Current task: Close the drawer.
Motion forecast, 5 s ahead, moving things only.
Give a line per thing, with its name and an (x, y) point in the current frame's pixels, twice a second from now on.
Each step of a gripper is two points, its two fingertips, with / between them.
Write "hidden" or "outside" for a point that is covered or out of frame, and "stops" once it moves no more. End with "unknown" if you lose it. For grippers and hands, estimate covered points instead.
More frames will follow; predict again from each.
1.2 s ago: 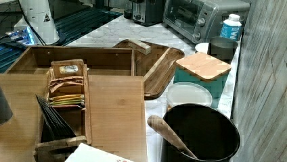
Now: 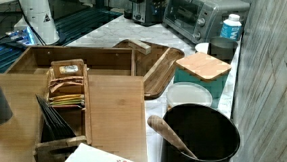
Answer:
wooden drawer: (75, 71) (75, 71) (75, 71) (75, 71) (75, 72) (74, 74) (74, 74) (74, 74) (73, 76) (69, 83) (67, 88)
robot gripper: outside outside outside (124, 47)/(126, 44) (116, 50)/(118, 48) (107, 54)/(108, 52) (99, 55)/(100, 53) (91, 55)/(92, 53) (90, 57)/(91, 55) (86, 64)/(87, 62) (83, 70)/(84, 68)

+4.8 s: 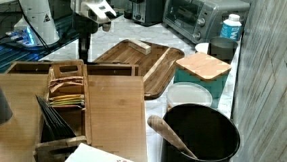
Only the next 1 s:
robot gripper: (83, 68)/(85, 66) (83, 73)/(84, 71) (82, 78)/(83, 76)

